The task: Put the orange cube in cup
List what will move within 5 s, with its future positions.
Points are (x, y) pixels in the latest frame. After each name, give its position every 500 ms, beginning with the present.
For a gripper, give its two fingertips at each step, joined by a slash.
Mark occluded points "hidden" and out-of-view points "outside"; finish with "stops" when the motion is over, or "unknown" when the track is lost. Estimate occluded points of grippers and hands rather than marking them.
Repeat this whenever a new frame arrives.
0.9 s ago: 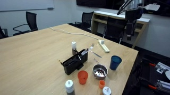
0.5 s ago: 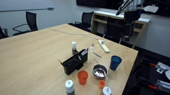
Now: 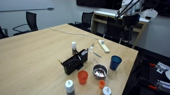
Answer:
gripper: (129, 40)/(126, 45) (126, 42)/(124, 48) (115, 56)/(113, 64) (112, 58)/(109, 66) (111, 63)/(109, 71) (109, 71)/(105, 80) (106, 75)/(101, 84) (106, 78)/(101, 87) (107, 79)/(101, 88) (106, 80)/(101, 90) (103, 82)/(100, 88)

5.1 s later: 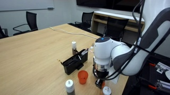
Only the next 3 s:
small orange cup: (102, 84) (101, 83) (93, 73) (87, 67) (84, 70) (82, 74) (82, 76)
gripper: (103, 82)/(100, 88) (101, 82)/(99, 86) (93, 70)/(91, 74) (86, 65)/(84, 69) (84, 69)/(82, 72) (83, 69)/(81, 74) (81, 67)/(76, 76)

